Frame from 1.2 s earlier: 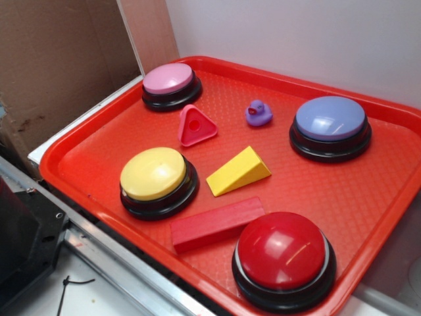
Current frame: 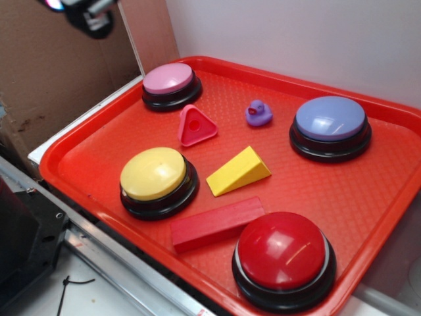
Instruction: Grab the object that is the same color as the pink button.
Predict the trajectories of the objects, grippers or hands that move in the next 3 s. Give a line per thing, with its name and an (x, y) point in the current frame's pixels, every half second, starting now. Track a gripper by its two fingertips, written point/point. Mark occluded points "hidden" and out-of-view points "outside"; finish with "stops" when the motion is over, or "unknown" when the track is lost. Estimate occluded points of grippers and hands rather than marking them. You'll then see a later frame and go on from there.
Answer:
robot's right gripper: (67, 7)/(101, 25) (144, 38)/(175, 61) (163, 75)/(189, 100) (168, 84)/(196, 106) (173, 105)/(198, 128) (177, 123)/(196, 141) (177, 121)/(188, 131)

